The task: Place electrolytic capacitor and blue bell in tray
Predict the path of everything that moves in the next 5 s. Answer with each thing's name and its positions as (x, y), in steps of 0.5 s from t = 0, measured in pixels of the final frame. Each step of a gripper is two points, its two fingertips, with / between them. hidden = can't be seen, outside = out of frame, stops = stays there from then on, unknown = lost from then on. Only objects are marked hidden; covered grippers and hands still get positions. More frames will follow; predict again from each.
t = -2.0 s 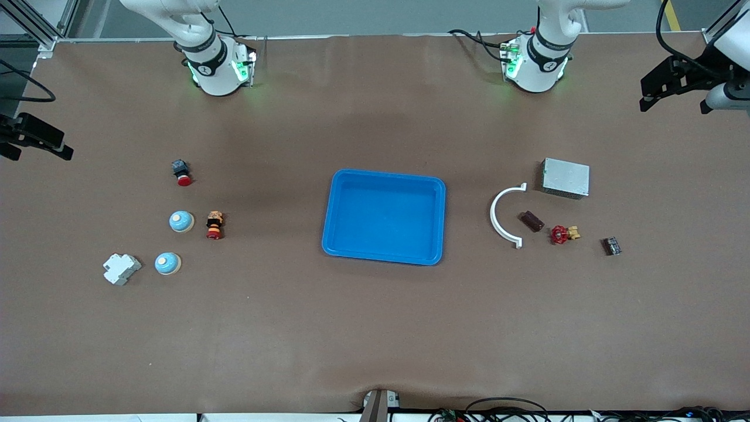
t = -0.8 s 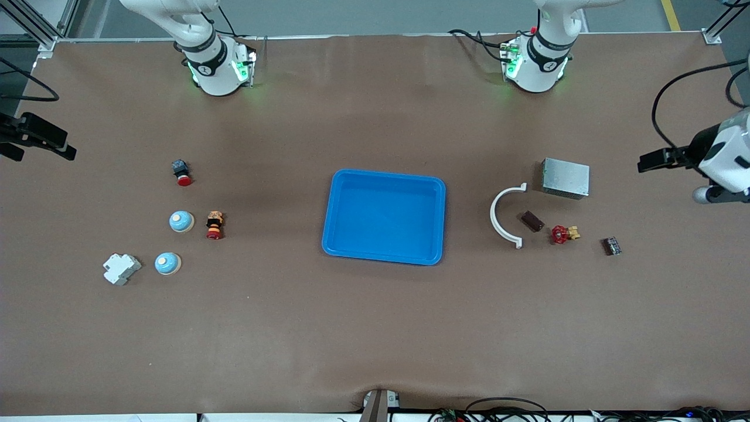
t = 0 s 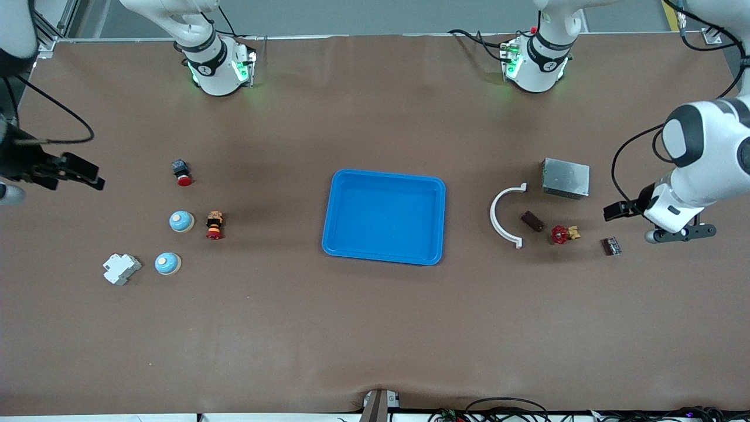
blue bell: (168, 264) (168, 264) (168, 264) (168, 264) (168, 264) (168, 264) (168, 264) (168, 264) (168, 264) (172, 263) (218, 242)
black electrolytic capacitor: (611, 246) (611, 246) (611, 246) (611, 246) (611, 246) (594, 236) (525, 219) (469, 203) (429, 193) (415, 191) (417, 194)
robot's left gripper: (608, 218)/(642, 214) (608, 237)/(636, 232) (599, 246)/(623, 242) (602, 247)/(617, 244) (608, 249)/(619, 247) (589, 236)/(599, 231) (522, 222)/(531, 216) (464, 204)/(473, 196) (425, 194)/(431, 186) (411, 190)/(416, 181) (414, 193)/(420, 184)
robot's right gripper: (59, 186)/(102, 186) (86, 194)/(123, 196) (109, 212)/(143, 215) (125, 235)/(157, 238) (138, 248)/(168, 251) (144, 256)/(174, 259) (145, 259)/(175, 262) (149, 261)/(178, 264) (151, 261)/(179, 264) (163, 261)/(183, 264) (182, 239)/(202, 246)

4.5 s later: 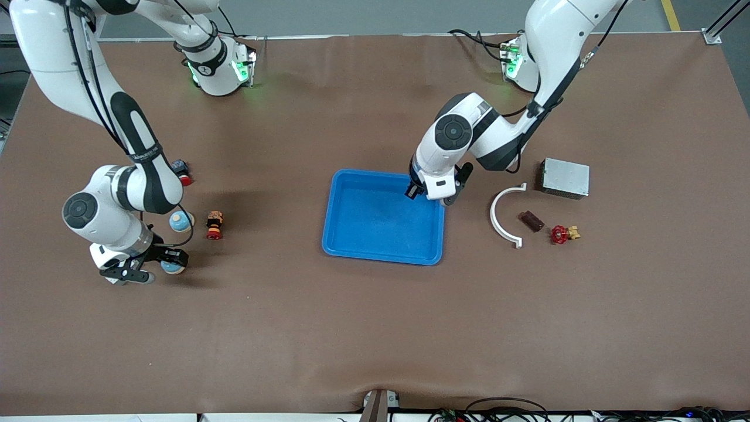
blue bell: (172, 263) (223, 240) (273, 217) (318, 196) (341, 194) (352, 196) (361, 198) (364, 200) stops
dark brown electrolytic capacitor: (532, 220) (532, 220) (532, 220) (532, 220) (532, 220) (532, 220) (532, 221) (531, 222) (528, 223) (511, 222) (476, 221)
robot's left gripper: (411, 191)/(417, 182) (415, 193)/(420, 184) (419, 199)/(425, 190) (419, 210)/(431, 191) (471, 230)/(490, 205) (526, 241)/(547, 218) (534, 246)/(552, 223) (529, 240)/(544, 219) (535, 237)/(542, 228) (518, 234)/(524, 225) (475, 232)/(482, 223)
robot's right gripper: (163, 260)/(183, 263) (189, 236)/(209, 244) (265, 208)/(284, 220) (310, 187)/(326, 201) (335, 185)/(350, 198) (346, 188)/(361, 202) (355, 191)/(369, 205) (357, 192)/(371, 205) (359, 193)/(373, 206) (361, 195)/(375, 208) (360, 191)/(380, 210)

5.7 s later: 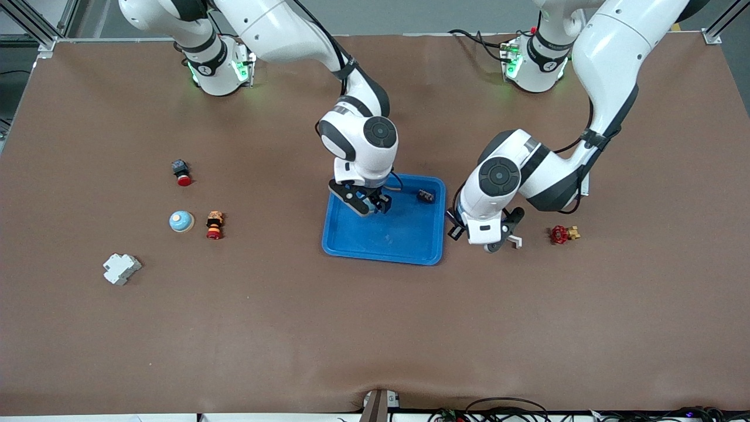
dark brown electrolytic capacitor: (455, 219) (455, 219) (458, 218) (451, 214) (436, 208) (421, 206) (423, 218) stops
robot's left gripper: (458, 230)/(465, 221) (458, 230)/(466, 222) (463, 230)/(470, 222) (457, 227)/(465, 219) (441, 218)/(449, 210) (421, 216)/(428, 208) (424, 230)/(434, 216) (430, 247)/(449, 222) (479, 258)/(510, 237) (547, 219)/(591, 207) (602, 198)/(651, 196)
robot's right gripper: (351, 191)/(374, 209) (283, 205)/(317, 217) (183, 227)/(220, 230) (152, 234)/(187, 233) (150, 228)/(181, 227) (155, 224)/(185, 222) (159, 222)/(189, 220) (164, 223)/(193, 222) (166, 221)/(195, 219) stops

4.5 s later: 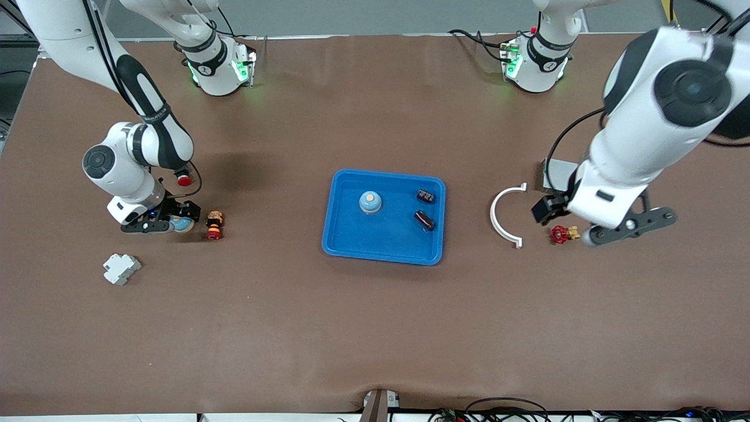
blue bell: (182, 222) (182, 221) (183, 220) (222, 215) (293, 199) (340, 202) (359, 217) (360, 222) (362, 228) stops
robot's left gripper: (544, 221)/(587, 208) (599, 201)/(648, 198) (637, 160)/(685, 156) (634, 146)/(682, 142) (619, 143)/(668, 141) stops
robot's right gripper: (168, 220)/(195, 219) (172, 220)/(192, 220) (171, 218)/(191, 218) (213, 208)/(235, 213) (284, 190)/(304, 200) (333, 192)/(351, 204) (352, 207)/(368, 220) (354, 214)/(369, 227) (355, 219)/(370, 233) stops

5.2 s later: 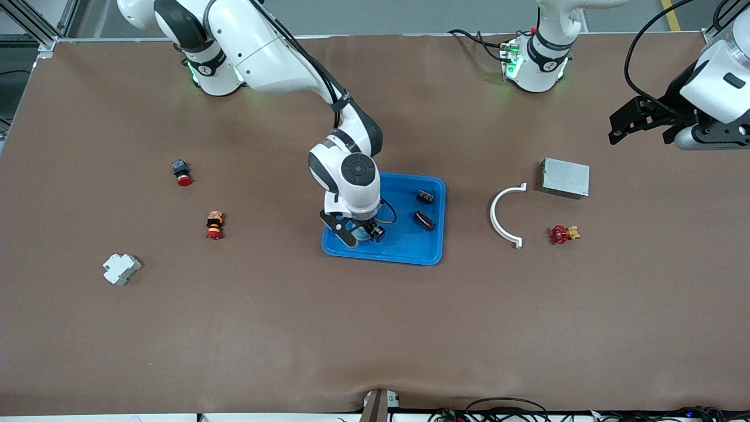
robot's left gripper: (612, 141)/(662, 140) (609, 140)/(658, 140) (612, 139)/(662, 139) (615, 138)/(665, 137) (622, 139)/(673, 137) (623, 138)/(674, 136) (622, 137)/(673, 135) (623, 136)/(675, 134) (624, 136)/(675, 134) (625, 136)/(676, 134) (629, 135)/(681, 132)
robot's right gripper: (356, 221)/(372, 237) (354, 220)/(375, 240) (355, 221)/(376, 241) (351, 216)/(373, 237) (294, 228)/(326, 243) (214, 247)/(253, 253) (142, 248)/(185, 248) (62, 232)/(109, 232) (32, 198)/(81, 199) (11, 170)/(62, 171) (10, 157)/(60, 159)

